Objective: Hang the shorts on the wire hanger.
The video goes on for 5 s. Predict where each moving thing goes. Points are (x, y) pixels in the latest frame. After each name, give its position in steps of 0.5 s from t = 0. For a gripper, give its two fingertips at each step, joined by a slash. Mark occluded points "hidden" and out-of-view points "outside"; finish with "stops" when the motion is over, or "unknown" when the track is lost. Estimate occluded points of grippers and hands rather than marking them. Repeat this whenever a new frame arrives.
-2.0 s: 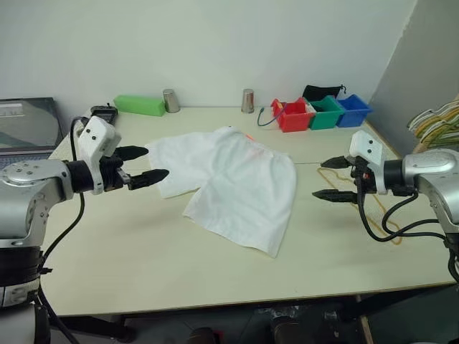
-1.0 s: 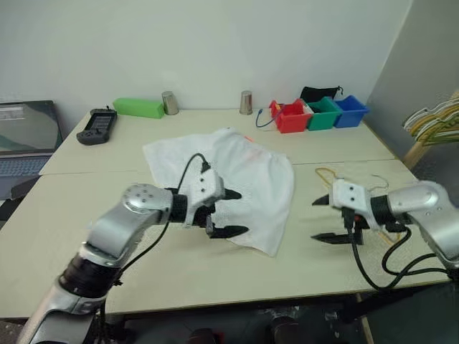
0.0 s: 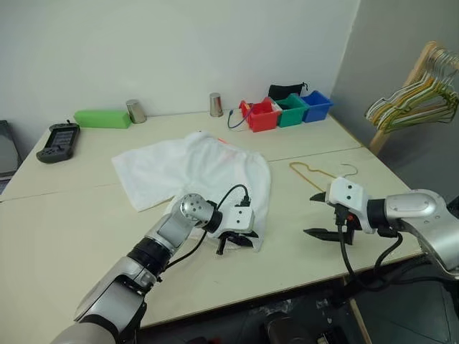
white shorts: (203, 184) (196, 194) (197, 194) (196, 196) (193, 198) (202, 194) (233, 211) (229, 214) (230, 219) stops
yellow wire hanger: (334, 186) (343, 191) (367, 200) (370, 202) (370, 202) (380, 206) (382, 204) (377, 201) stops
left gripper: (258, 236)/(253, 246) (197, 259)/(189, 264) (154, 241)/(148, 246) (141, 230)/(139, 240) (129, 219)/(136, 231) (135, 230)/(143, 242) (161, 229)/(169, 242) (155, 234)/(159, 248) (151, 236)/(158, 262) (143, 256)/(150, 294) (153, 251)/(156, 287)
right gripper: (309, 199)/(303, 230) (295, 192)/(291, 222) (277, 187)/(275, 217) (263, 189)/(264, 216) (254, 196)/(254, 217) (264, 201)/(263, 208) (301, 231)/(299, 239) (295, 245)/(291, 252) (294, 247)/(292, 266) (288, 243)/(291, 282) (287, 242)/(289, 277)

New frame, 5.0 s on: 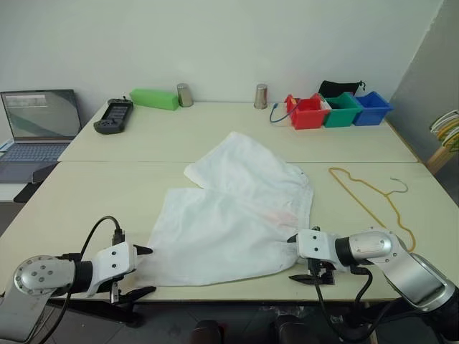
white shorts: (232, 219) (233, 217) (231, 226) (231, 236) (230, 238) (227, 240) (216, 243) (207, 247) stops
yellow wire hanger: (379, 200) (378, 199) (375, 197) (374, 196) (375, 197) (371, 195) (350, 185) (336, 180) (337, 182) (334, 167) (282, 136)
left gripper: (153, 251)/(156, 288) (154, 260)/(154, 275) (148, 276)/(147, 287) (144, 284)/(141, 300) (148, 255)/(141, 291) (219, 178)/(228, 212) (278, 177)/(294, 208) (288, 180)/(304, 210) (284, 178)/(301, 208) (260, 160)/(277, 186) (217, 126)/(229, 149)
right gripper: (287, 241)/(288, 277) (293, 254)/(294, 269) (296, 271)/(297, 284) (299, 280)/(301, 300) (305, 257)/(312, 292) (335, 203)/(326, 230) (373, 189)/(359, 206) (369, 193)/(353, 206) (369, 200)/(362, 206) (369, 187)/(368, 192) (327, 131)/(328, 136)

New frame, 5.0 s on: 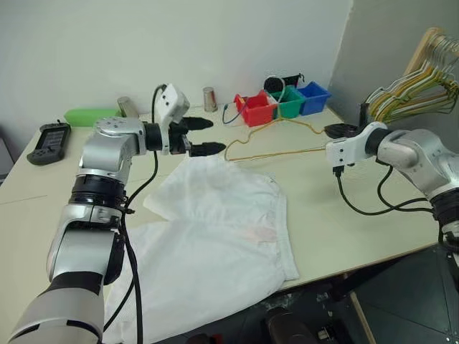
white shorts: (205, 249) (201, 250) (199, 251) (199, 251) (202, 250) (211, 246) (211, 246) (207, 248) (207, 248) (210, 247) (217, 244)
yellow wire hanger: (278, 134) (264, 133) (257, 130) (254, 129) (247, 125) (266, 133) (276, 145) (276, 146) (274, 146) (280, 150) (317, 185)
left gripper: (214, 123)/(226, 146) (228, 144)/(233, 170) (226, 161)/(227, 171) (222, 161)/(223, 167) (210, 152)/(211, 156) (219, 141)/(220, 146) (232, 141)/(231, 146) (234, 142)/(234, 148) (237, 139)/(237, 150) (219, 129)/(223, 161) (214, 142)/(224, 179)
right gripper: (324, 128)/(326, 132) (308, 120)/(309, 123) (303, 115)/(305, 119) (299, 112)/(301, 117) (299, 111)/(299, 134) (312, 108)/(300, 147) (315, 121)/(307, 152) (315, 136)/(314, 146) (314, 144)/(314, 148) (319, 159)/(317, 163) (346, 214)/(344, 218)

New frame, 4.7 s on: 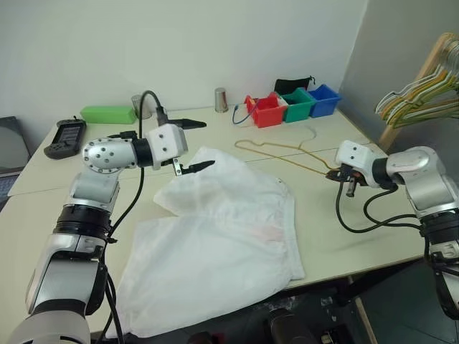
white shorts: (214, 245) (218, 244) (222, 242) (223, 242) (223, 241) (222, 238) (225, 234) (232, 224) (228, 214) (223, 204) (215, 201)
yellow wire hanger: (292, 154) (333, 205) (374, 257) (359, 252) (340, 247) (321, 236) (311, 209) (319, 187) (290, 168) (261, 148) (244, 140)
left gripper: (207, 125)/(215, 161) (219, 154)/(229, 190) (231, 183)/(244, 219) (230, 184)/(242, 221) (228, 185)/(240, 222) (228, 185)/(239, 222) (228, 184)/(239, 222) (228, 182)/(239, 219) (222, 149)/(229, 185) (216, 115)/(219, 151) (212, 110)/(212, 144)
right gripper: (328, 173)/(325, 176) (358, 242)/(356, 245) (389, 310)/(387, 314) (369, 309)/(369, 312) (346, 305)/(345, 309) (321, 290)/(321, 294) (312, 255)/(312, 258) (323, 233)/(323, 236) (307, 202)/(307, 205) (292, 171)/(291, 174) (283, 157)/(282, 161)

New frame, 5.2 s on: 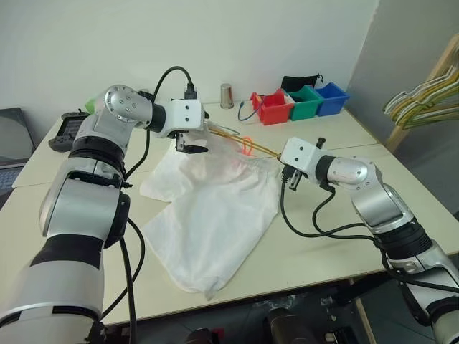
white shorts: (212, 201) (207, 203) (206, 203) (205, 205) (203, 211) (205, 216) (207, 217) (209, 217) (214, 217) (222, 218) (229, 218)
yellow wire hanger: (240, 140) (237, 143) (237, 142) (240, 144) (236, 149) (224, 145) (221, 144) (220, 144) (220, 152) (221, 166) (221, 180)
left gripper: (209, 117)/(209, 150) (211, 126)/(209, 148) (207, 135)/(207, 141) (208, 143)/(208, 148) (205, 157)/(206, 161) (196, 166)/(197, 169) (193, 168)/(195, 170) (193, 168)/(194, 170) (192, 174)/(194, 177) (192, 184)/(194, 187) (192, 193)/(194, 197)
right gripper: (280, 156)/(280, 160) (277, 153)/(277, 158) (277, 153)/(277, 157) (281, 149)/(277, 165) (303, 155)/(289, 178) (265, 177)/(260, 185) (258, 184)/(255, 188) (262, 187)/(260, 190) (262, 185)/(261, 188) (261, 183)/(259, 187) (260, 181)/(258, 185)

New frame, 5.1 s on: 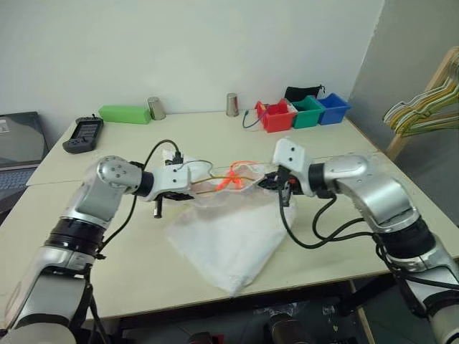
white shorts: (230, 219) (236, 214) (240, 214) (237, 214) (237, 213) (238, 211) (239, 210) (249, 211) (278, 228) (341, 218) (407, 185)
yellow wire hanger: (221, 183) (224, 184) (230, 186) (230, 186) (228, 183) (230, 179) (233, 176) (251, 175) (308, 183) (390, 178) (451, 146)
left gripper: (192, 195)/(194, 199) (196, 195)/(197, 199) (201, 197)/(202, 201) (201, 197)/(202, 200) (201, 195)/(202, 198) (198, 184)/(200, 197) (194, 171)/(198, 197) (195, 153)/(200, 186) (220, 137)/(228, 165) (301, 143)/(309, 177) (349, 115)/(364, 152)
right gripper: (260, 181)/(257, 185) (262, 171)/(259, 184) (274, 165)/(272, 194) (273, 178)/(273, 201) (270, 180)/(271, 188) (272, 181)/(273, 186) (275, 182)/(275, 187) (293, 195)/(291, 200) (339, 229)/(336, 233) (403, 219)/(400, 224) (450, 183)/(448, 187)

